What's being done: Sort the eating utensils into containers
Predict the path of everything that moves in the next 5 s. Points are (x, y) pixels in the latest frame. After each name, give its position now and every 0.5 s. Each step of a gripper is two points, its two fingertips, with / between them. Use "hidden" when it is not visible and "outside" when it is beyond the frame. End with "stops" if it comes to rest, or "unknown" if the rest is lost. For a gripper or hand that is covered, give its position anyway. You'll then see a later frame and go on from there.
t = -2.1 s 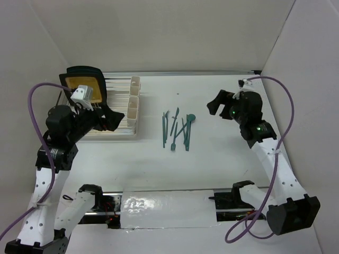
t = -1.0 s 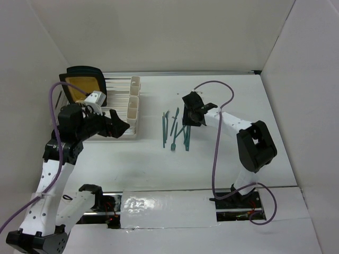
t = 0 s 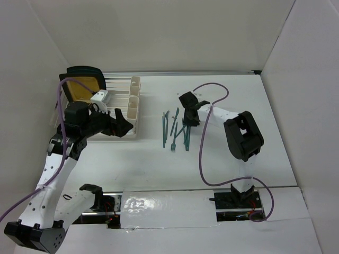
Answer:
teal spoon: (189, 129) (172, 103) (156, 77) (141, 56) (134, 65) (135, 70) (138, 75) stops
teal chopstick: (184, 134) (183, 134) (182, 134) (182, 134) (182, 134) (182, 134) (182, 134) (182, 134) (182, 134) (182, 134) (179, 123)
robot's left gripper: (118, 121)/(133, 125) (119, 119)/(134, 123) (117, 114)/(133, 117) (110, 111)/(126, 113) (109, 111)/(125, 112) (110, 110)/(126, 111) (107, 109)/(124, 112) (111, 110)/(127, 114) (111, 111)/(127, 116) (111, 114)/(127, 118) (110, 114)/(126, 118)
robot's right gripper: (187, 124)/(191, 125) (189, 124)/(189, 124) (173, 85)/(173, 85) (139, 52)/(139, 52) (133, 65)/(133, 65) (130, 68)/(137, 64) (146, 69)/(161, 66) (187, 113)/(196, 115) (183, 127)/(189, 128) (181, 133)/(185, 133) (182, 131)/(182, 131)

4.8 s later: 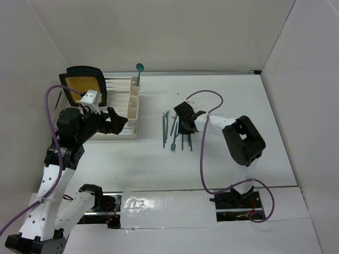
teal chopstick: (183, 134) (167, 103) (144, 80) (132, 63) (133, 72) (139, 82) stops
teal knife: (188, 130) (188, 130) (188, 130) (188, 130) (188, 130) (188, 130) (188, 130) (188, 130) (188, 130) (189, 128) (185, 113)
robot's left gripper: (110, 114)/(127, 118) (109, 114)/(125, 117) (108, 113)/(125, 115) (110, 110)/(127, 112) (110, 110)/(127, 112) (108, 109)/(126, 111) (115, 108)/(131, 115) (129, 113)/(141, 121) (126, 114)/(139, 122) (127, 115)/(140, 123) (133, 115)/(145, 122)
robot's right gripper: (183, 133)/(183, 133) (164, 83)/(164, 83) (136, 65)/(136, 65) (131, 64)/(131, 64) (132, 73)/(132, 73) (128, 83)/(139, 78) (169, 94)/(183, 95) (184, 129)/(191, 129) (186, 131)/(190, 131) (189, 128)/(189, 128) (187, 115)/(187, 115)

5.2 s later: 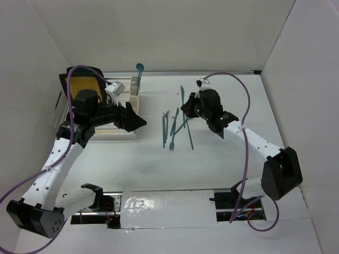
teal knife: (183, 106) (156, 61) (142, 70) (134, 80) (134, 91) (136, 95) (138, 97) stops
robot's left gripper: (135, 115)/(146, 121) (109, 118)/(125, 116) (100, 127)/(116, 119) (100, 128)/(115, 120) (100, 130)/(115, 122) (102, 130)/(117, 123) (112, 124)/(128, 123) (116, 120)/(131, 122) (111, 121)/(127, 122) (108, 121)/(125, 121) (108, 121)/(125, 121)
robot's right gripper: (182, 107)/(182, 107) (155, 64)/(155, 64) (134, 79)/(134, 79) (131, 81)/(131, 81) (130, 96)/(131, 96) (125, 96)/(137, 92) (165, 83)/(182, 84) (184, 122)/(195, 126) (180, 123)/(186, 125) (179, 123)/(184, 124) (181, 121)/(185, 122)

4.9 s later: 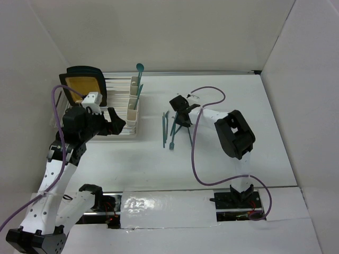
teal spoon: (184, 123) (186, 120) (174, 86) (150, 69) (141, 75) (139, 79) (135, 86) (132, 88) (128, 82) (124, 79) (132, 87)
robot's left gripper: (108, 121)/(125, 121) (108, 121)/(125, 122) (110, 119)/(127, 120) (112, 115)/(128, 117) (114, 94)/(130, 99) (121, 76)/(136, 79) (125, 73)/(137, 74) (137, 75)/(141, 75) (132, 67)/(134, 67) (134, 69)/(136, 71) (140, 80)/(142, 81)
robot's right gripper: (181, 122)/(185, 124) (187, 119)/(188, 119) (179, 102)/(179, 102) (152, 60)/(153, 59) (138, 73)/(138, 73) (139, 78)/(139, 77) (134, 84)/(135, 84) (130, 86)/(130, 85) (129, 84)/(142, 78) (181, 90)/(196, 92) (187, 100)/(203, 104)

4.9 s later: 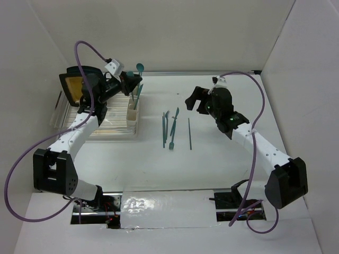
teal spoon: (131, 86) (133, 93) (122, 72) (125, 66) (130, 67) (136, 72) (140, 77) (140, 77) (140, 77) (140, 77) hidden
teal chopstick: (190, 134) (190, 134) (190, 134) (190, 134) (190, 134) (190, 134) (190, 134) (190, 134) (191, 133) (175, 112) (165, 107)
robot's left gripper: (140, 76)/(142, 78) (142, 84)/(143, 86) (131, 64)/(133, 66) (135, 59)/(137, 61) (137, 54)/(139, 56) (137, 59)/(143, 64) (110, 44)/(125, 51) (100, 78)/(117, 85) (99, 90)/(116, 96) (137, 99)/(150, 100) (159, 98)/(173, 97)
robot's right gripper: (187, 100)/(203, 103) (188, 105)/(204, 109) (187, 107)/(203, 110) (186, 103)/(202, 107) (187, 102)/(202, 106) (187, 100)/(202, 104) (189, 113)/(202, 116) (188, 135)/(194, 135) (192, 134)/(192, 134) (176, 112)/(176, 112) (165, 112)/(165, 112)

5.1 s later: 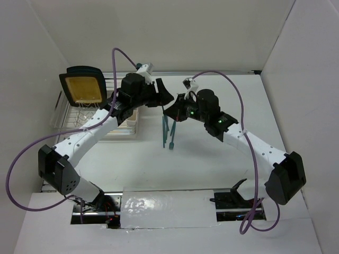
teal chopstick: (163, 107) (158, 100) (131, 83) (127, 73) (132, 74) (137, 81) stops
teal fork: (173, 136) (173, 136) (173, 136) (173, 136) (173, 136) (173, 136) (173, 136) (173, 136) (175, 137) (176, 128) (176, 119)
robot's left gripper: (162, 98)/(173, 97) (168, 89)/(168, 89) (134, 67)/(134, 67) (133, 63)/(133, 63) (139, 65)/(139, 65) (134, 62)/(140, 67) (110, 54)/(125, 58) (100, 70)/(118, 76) (100, 79)/(118, 83) (100, 84)/(118, 89) (129, 105)/(140, 115)
robot's right gripper: (164, 112)/(164, 112) (159, 105)/(171, 103) (184, 96)/(198, 98) (185, 104)/(200, 107) (192, 101)/(208, 105) (188, 103)/(204, 107) (171, 116)/(184, 119) (171, 122)/(177, 122) (170, 136)/(176, 136) (179, 141)/(179, 141) (177, 122)/(177, 122)

